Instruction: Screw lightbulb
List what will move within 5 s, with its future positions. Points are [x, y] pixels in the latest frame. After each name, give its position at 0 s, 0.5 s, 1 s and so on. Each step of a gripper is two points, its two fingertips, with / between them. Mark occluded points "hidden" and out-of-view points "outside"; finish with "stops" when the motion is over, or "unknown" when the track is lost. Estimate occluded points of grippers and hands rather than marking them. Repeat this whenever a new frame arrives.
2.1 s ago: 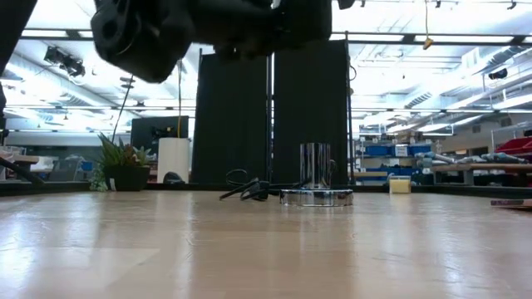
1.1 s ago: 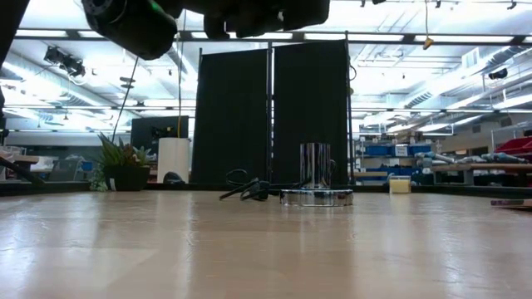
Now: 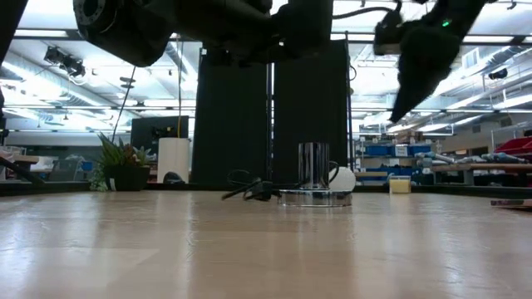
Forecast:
white light bulb: [340, 179] [343, 181] [339, 181] [338, 181] [338, 181] [337, 181] [337, 181] [336, 181] [332, 181] [322, 180] [315, 180]
robot's left gripper: [290, 56]/[315, 51] [343, 96]/[364, 88] [365, 93]/[379, 80] [358, 112]/[370, 98] [341, 119]/[353, 104] [335, 111]/[347, 96] [325, 111]/[338, 100] [287, 87]/[299, 76] [283, 88]/[295, 78] [283, 88]/[295, 78] [277, 91]/[290, 83]
robot's right gripper: [390, 120]/[390, 122] [341, 108]/[346, 112] [335, 132]/[341, 135] [337, 150]/[341, 150] [335, 160]/[338, 158] [330, 168]/[333, 170] [332, 176]/[334, 179] [320, 176]/[326, 177] [333, 183]/[341, 184] [331, 177]/[339, 179] [314, 163]/[327, 162]

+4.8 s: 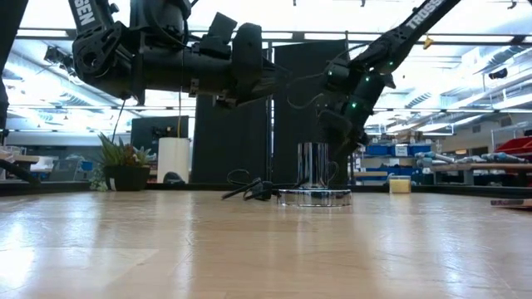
white light bulb: [313, 180] [318, 180] [329, 180] [336, 180] [337, 180] [338, 179] [334, 162] [328, 123] [323, 94] [319, 83] [317, 80]
robot's left gripper: [282, 90]/[294, 80] [278, 92]/[291, 84] [279, 91]/[292, 82] [279, 91]/[292, 83] [279, 98]/[292, 91] [279, 99]/[292, 92] [277, 100]/[290, 94] [271, 118]/[283, 122] [281, 104]/[293, 114] [289, 94]/[300, 106] [295, 85]/[304, 100]
robot's right gripper: [322, 162]/[332, 165] [311, 154]/[329, 152] [317, 159]/[341, 159] [316, 168]/[338, 168] [313, 181]/[336, 179] [313, 183]/[328, 182] [318, 173]/[333, 172] [327, 108]/[336, 124] [321, 76]/[327, 103] [315, 63]/[321, 94] [316, 59]/[321, 91]

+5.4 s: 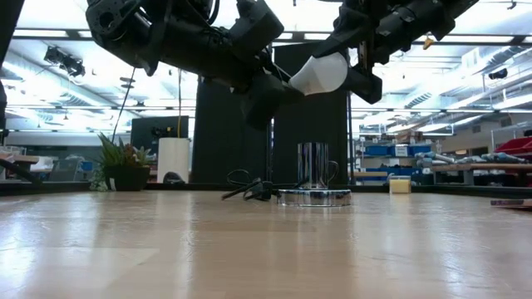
white light bulb: [316, 78] [319, 69] [322, 60] [331, 54] [343, 51] [352, 56] [355, 58] [357, 60] [357, 56] [356, 52] [357, 49]
robot's left gripper: [297, 87]/[302, 97] [297, 76]/[304, 85] [298, 79]/[307, 84] [315, 78]/[323, 75] [329, 80]/[334, 67] [340, 87]/[344, 72] [340, 90]/[343, 74] [340, 89]/[343, 75] [340, 90]/[343, 77] [341, 86]/[343, 76] [341, 86]/[344, 76]
robot's right gripper: [314, 57]/[319, 89] [314, 45]/[316, 79] [329, 16]/[323, 47] [358, 9]/[334, 18] [381, 30]/[339, 26] [379, 52]/[333, 41] [381, 70]/[332, 59] [362, 76]/[327, 69] [360, 73]/[326, 67] [357, 63]/[322, 59] [377, 64]/[330, 60]

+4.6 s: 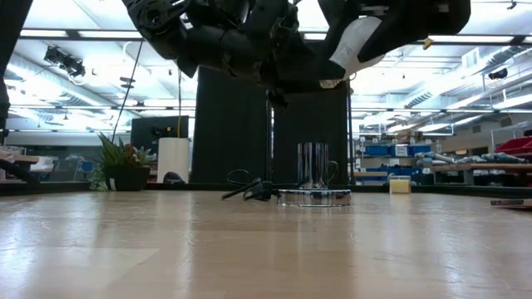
white light bulb: [356, 51] [357, 48] [358, 43] [358, 41] [370, 50] [362, 61] [355, 72] [326, 88] [323, 92] [320, 96] [318, 106]
robot's left gripper: [341, 86]/[343, 76] [342, 84]/[344, 75] [343, 81]/[345, 72] [342, 77]/[347, 61] [318, 112]/[326, 101] [284, 134]/[298, 130] [278, 156]/[293, 155] [294, 161]/[312, 163] [313, 172]/[332, 173] [315, 158]/[330, 159] [315, 158]/[330, 159]
robot's right gripper: [359, 59]/[322, 55] [375, 64]/[331, 59] [364, 59]/[331, 55] [362, 56]/[331, 54] [377, 62]/[347, 67] [358, 55]/[345, 71] [351, 76]/[340, 93] [324, 90]/[318, 106] [323, 97]/[318, 114] [316, 95]/[311, 113] [315, 95]/[313, 113]

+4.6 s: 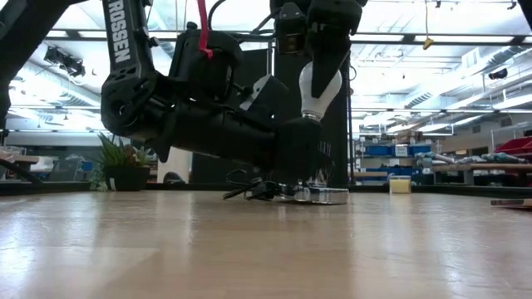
white light bulb: [318, 96] [318, 108] [318, 121] [309, 120] [315, 121] [313, 121] [309, 120] stops
robot's right gripper: [315, 95]/[311, 113] [315, 96]/[313, 113] [314, 126]/[314, 140] [304, 129]/[306, 140] [311, 132]/[313, 141] [303, 132]/[316, 142] [289, 132]/[316, 141] [285, 131]/[312, 141] [286, 128]/[314, 143] [299, 120]/[306, 133] [324, 124]/[290, 127]

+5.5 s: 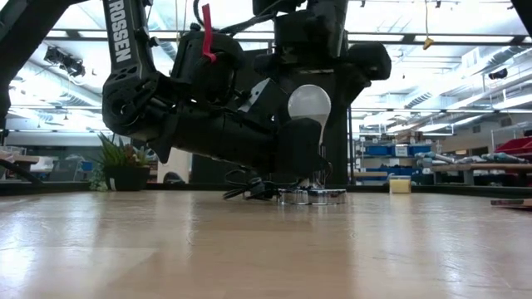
robot's right gripper: [332, 127]/[282, 123] [330, 133]/[278, 126] [326, 141]/[284, 136] [324, 143]/[289, 139] [321, 139]/[299, 141] [312, 138]/[313, 144] [308, 139]/[325, 145] [295, 140]/[318, 147] [296, 141]/[317, 148] [298, 132]/[312, 142] [317, 131]/[303, 137]

